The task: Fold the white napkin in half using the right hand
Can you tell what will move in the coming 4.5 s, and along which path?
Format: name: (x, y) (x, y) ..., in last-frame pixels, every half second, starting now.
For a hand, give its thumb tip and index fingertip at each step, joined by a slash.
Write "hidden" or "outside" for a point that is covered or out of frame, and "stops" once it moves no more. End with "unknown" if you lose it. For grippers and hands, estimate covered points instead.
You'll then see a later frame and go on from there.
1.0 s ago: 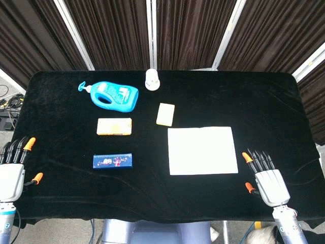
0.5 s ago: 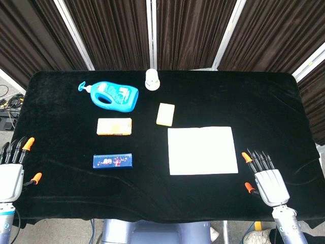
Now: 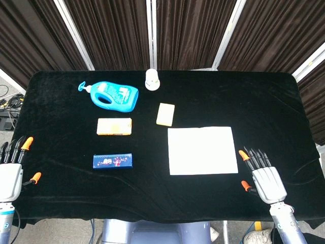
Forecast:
white napkin: (202, 151) (202, 151) (202, 151) (202, 151) (202, 151) (202, 151) (204, 147) (205, 145) (216, 142) (224, 146)
right hand: (243, 182)/(240, 151) (210, 183)/(206, 153) (185, 183)/(180, 153) (179, 180)/(174, 151) (178, 176)/(174, 149) (180, 176)/(177, 149) (182, 169)/(179, 145) (186, 164)/(185, 140) (202, 157)/(208, 134) (232, 159)/(239, 134)

